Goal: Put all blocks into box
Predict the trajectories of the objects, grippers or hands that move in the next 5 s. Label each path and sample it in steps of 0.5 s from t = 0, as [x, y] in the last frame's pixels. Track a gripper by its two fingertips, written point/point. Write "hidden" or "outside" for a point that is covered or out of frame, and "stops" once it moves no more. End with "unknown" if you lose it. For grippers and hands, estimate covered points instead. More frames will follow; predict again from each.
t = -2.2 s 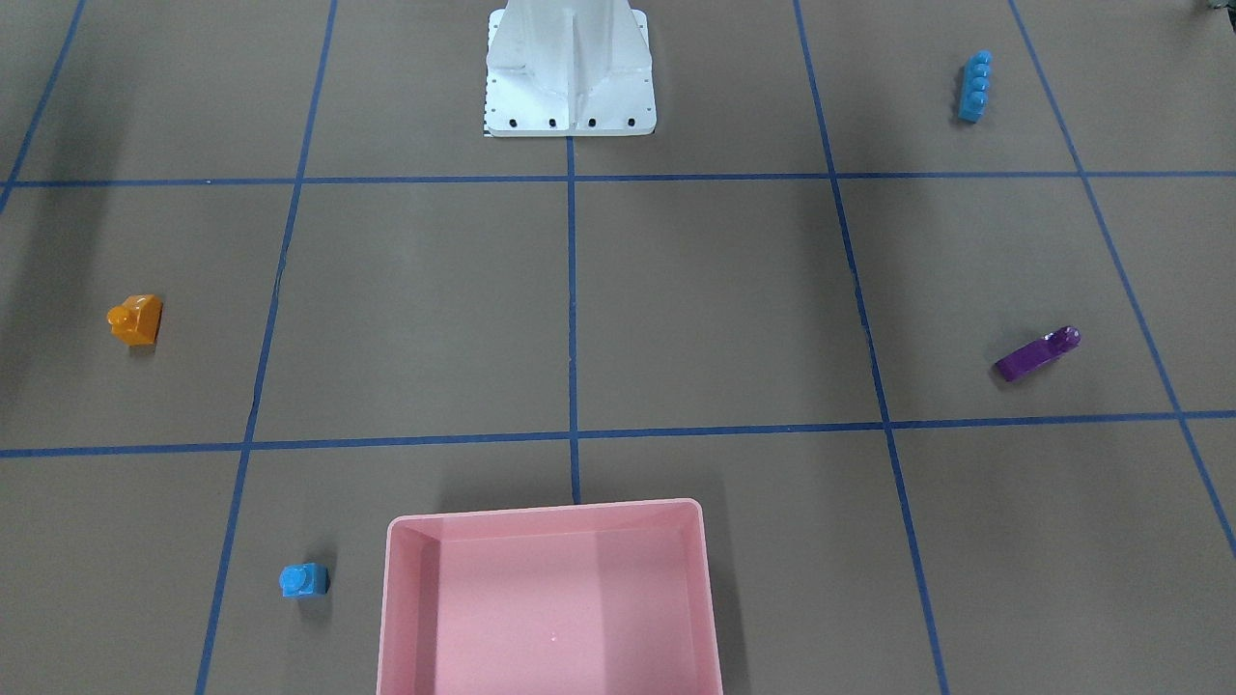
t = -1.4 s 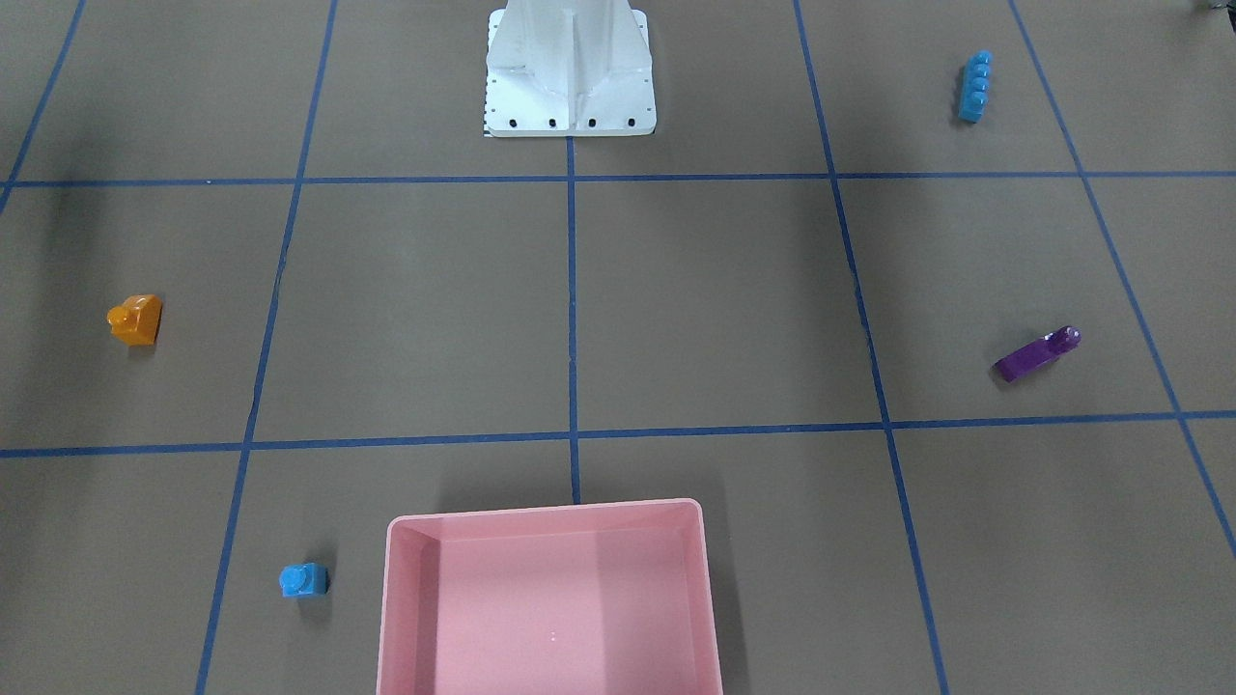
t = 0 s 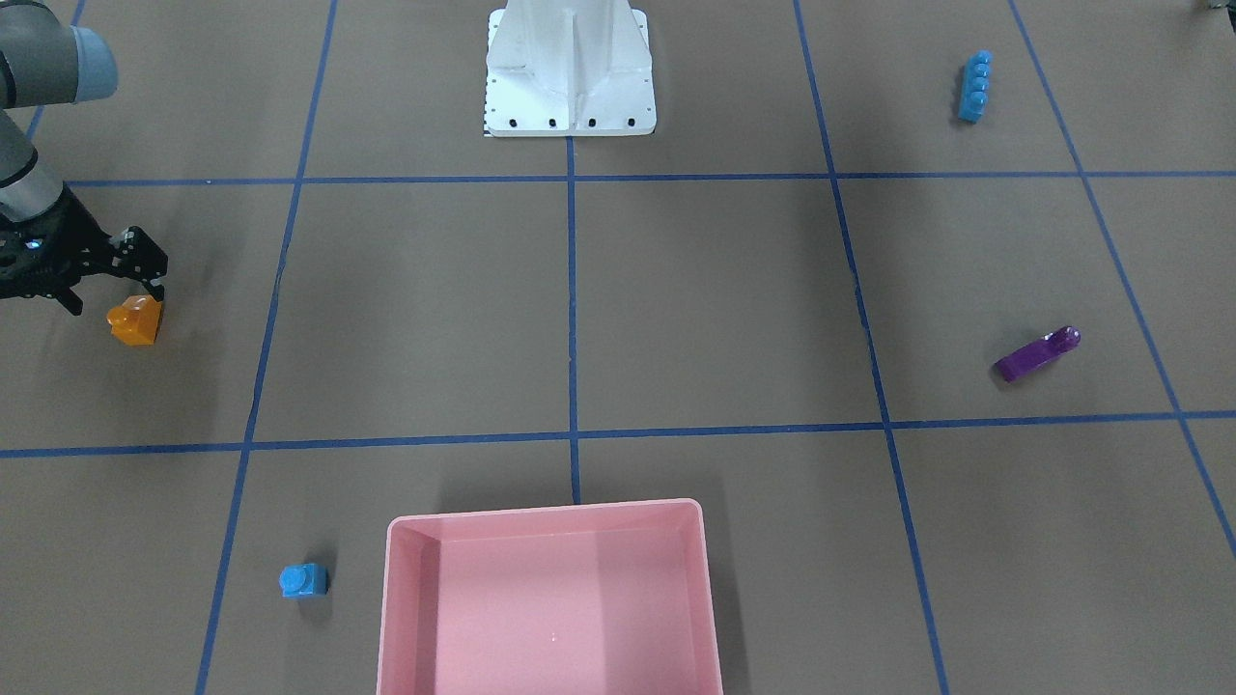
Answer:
orange block: [135, 320] [136, 321] [137, 322] [145, 329] [218, 388] [291, 448] [370, 521] [451, 599] [473, 615] stops
robot's left gripper: outside outside outside outside outside outside outside outside outside outside outside/[1234, 224]
robot's right gripper: [158, 303]/[81, 316] [157, 312]/[83, 325] [168, 315]/[108, 325] [152, 320]/[125, 325] [175, 359]/[145, 366] [297, 425]/[264, 430] [433, 549]/[396, 550] [488, 618]/[453, 618] [509, 621]/[441, 623] [503, 637]/[409, 642] [466, 602]/[356, 612]

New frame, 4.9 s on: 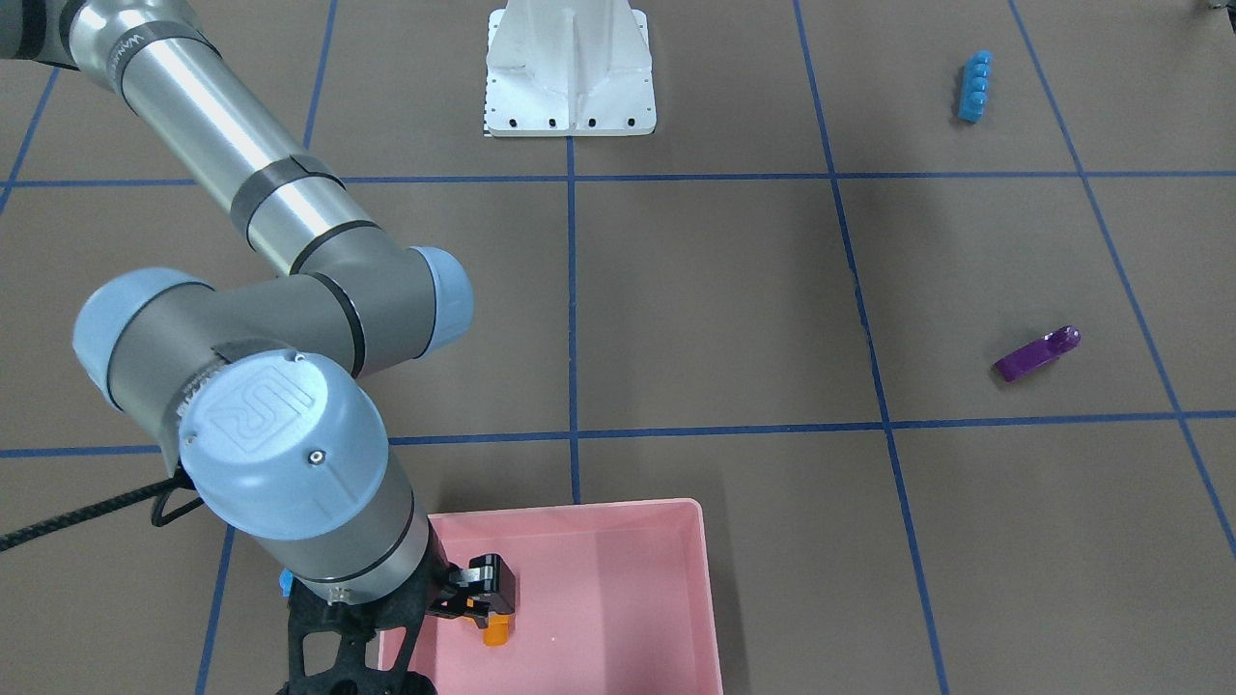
purple block: [1037, 353] [1037, 353] [1037, 353] [1037, 353] [1032, 354] [1013, 355] [993, 356] [928, 383] [780, 457] [706, 507] [678, 542]
robot's left gripper: outside [1204, 284]/[1130, 252] [1137, 332]/[1071, 295] [1110, 358]/[1051, 316] [1083, 372]/[1032, 333] [1058, 361]/[1038, 346] [1041, 352]/[1017, 340] [956, 360]/[931, 354] [797, 421]/[770, 421] [676, 504]/[645, 509] [642, 542]/[608, 550]
robot's right gripper: [478, 619]/[371, 628] [344, 500]/[231, 514] [162, 310]/[50, 327] [112, 227]/[3, 241] [108, 219]/[1, 233] [111, 220]/[4, 235] [115, 226]/[8, 242] [119, 260]/[14, 277] [121, 286]/[18, 304] stops

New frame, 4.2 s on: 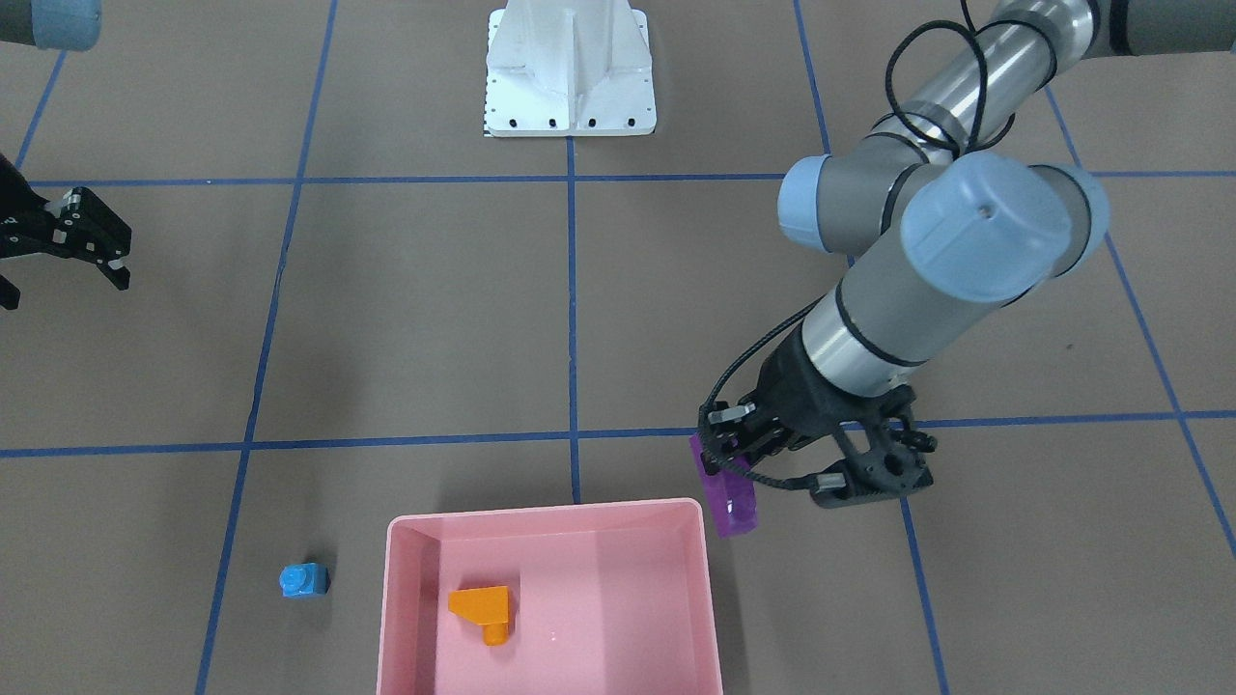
purple block: [724, 485] [695, 520] [667, 555] [641, 587] stops
small blue block: [303, 579] [303, 579] [303, 579] [303, 579] [303, 579] [303, 579] [303, 579] [303, 579] [298, 585] [276, 610] hidden
robot's left gripper: [745, 458]/[715, 460] [648, 521]/[617, 527] [648, 548]/[613, 557] [663, 529]/[575, 545] [752, 439]/[666, 436] [890, 321]/[813, 305] [904, 297]/[827, 281] [902, 298]/[825, 283] stops
robot's right gripper: [122, 287]/[19, 305] [124, 289]/[21, 308] [131, 294]/[29, 312] [143, 316]/[42, 334] [178, 415]/[81, 436] [249, 516]/[158, 537] [335, 568]/[249, 585] [345, 584]/[266, 598] [321, 593]/[284, 600] [302, 625]/[269, 629] [430, 639]/[391, 638]

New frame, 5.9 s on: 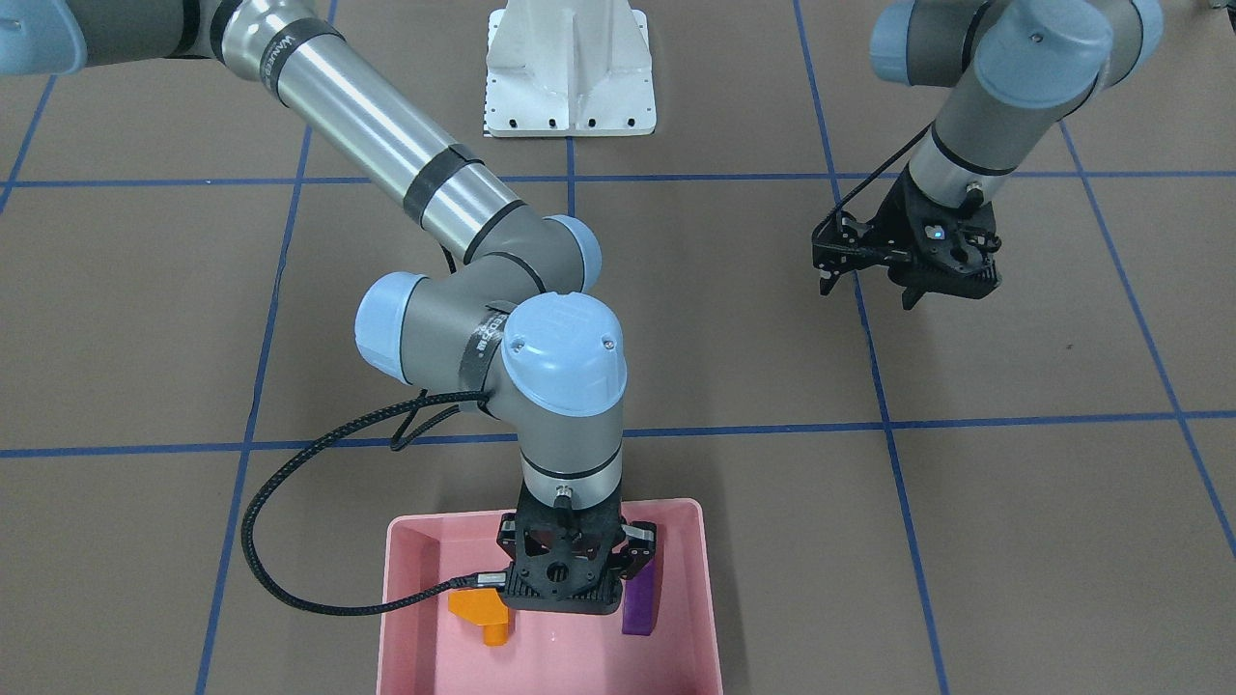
robot's left gripper: [903, 306]/[827, 292] [905, 305]/[829, 292] [925, 292]/[850, 280] [976, 246]/[904, 239] [979, 185]/[912, 179] [995, 137]/[931, 132] [1026, 124]/[965, 116] [1017, 113]/[960, 101] [997, 102]/[946, 89] [985, 96]/[948, 87] [984, 96]/[953, 89]
robot's right gripper: [597, 596]/[563, 593] [634, 586]/[546, 581] [639, 556]/[543, 550] [534, 462]/[435, 461] [328, 337]/[229, 345] [178, 210]/[81, 221] [84, 138]/outside [49, 104]/outside [25, 90]/outside stops

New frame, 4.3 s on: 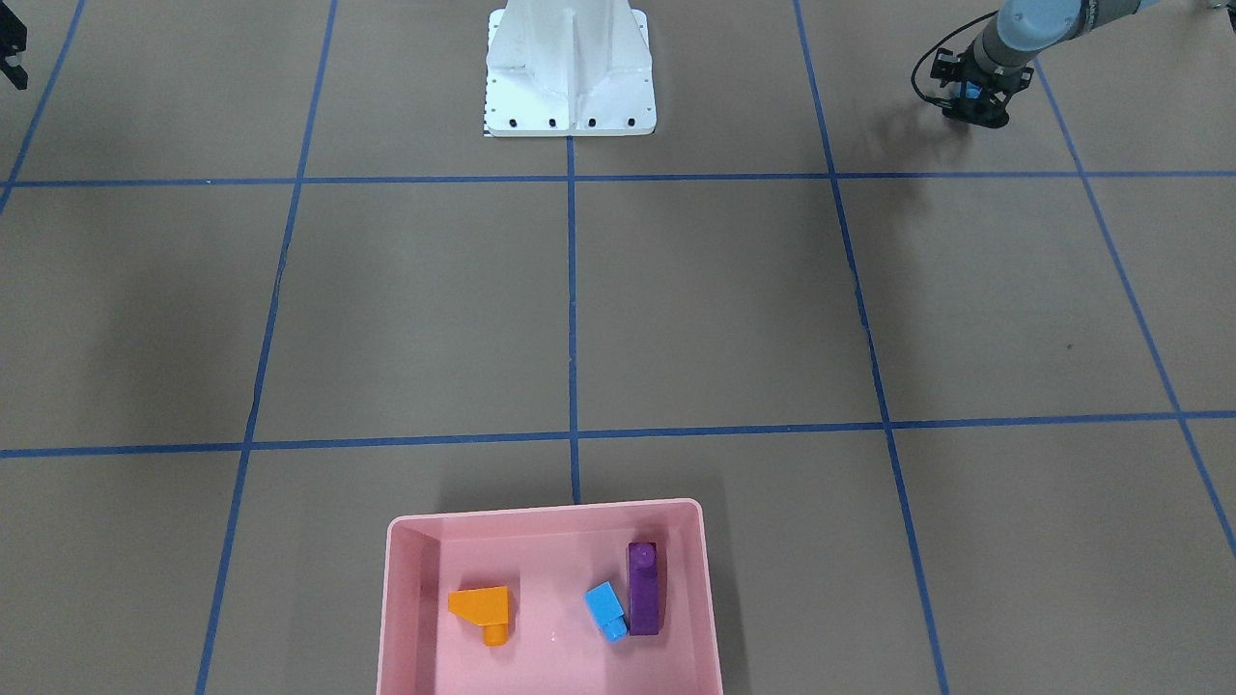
long blue studded block: [975, 87] [975, 87] [970, 84] [948, 73] [885, 119] [813, 177] [741, 236] [684, 357] [636, 488] [599, 543] [564, 591]
robot's left gripper: [984, 96]/[946, 87] [985, 96]/[951, 88] [974, 94]/[954, 90] [956, 77]/[935, 72] [889, 112]/[868, 108] [828, 164]/[805, 162] [757, 239]/[729, 239] [698, 363]/[666, 370] [652, 487]/[616, 501] [621, 568]/[587, 586] [584, 558]/[537, 580]
robot's right gripper: [23, 89]/outside [22, 89]/outside [21, 89]/outside [21, 91]/outside [20, 96]/outside [8, 101]/outside outside outside outside outside outside

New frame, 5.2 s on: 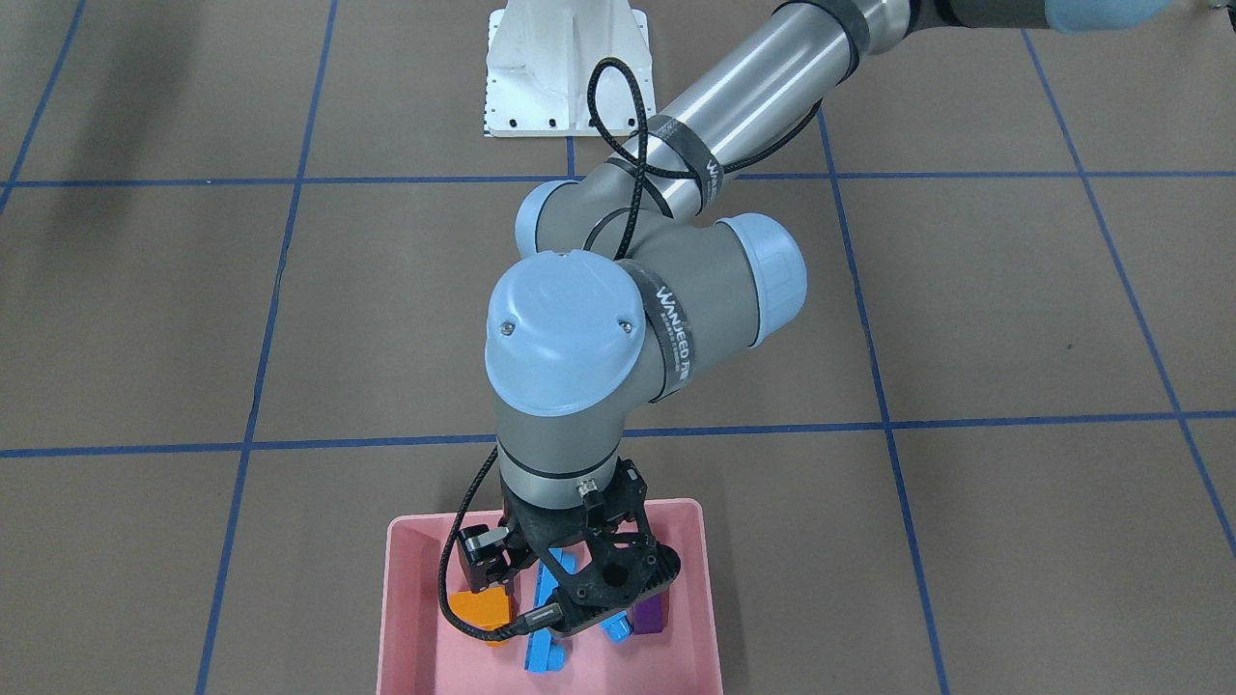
robot's left gripper: [592, 546]/[516, 579] [661, 483]/[563, 506] [939, 421]/[840, 416] outside/[1183, 365] outside outside outside stops

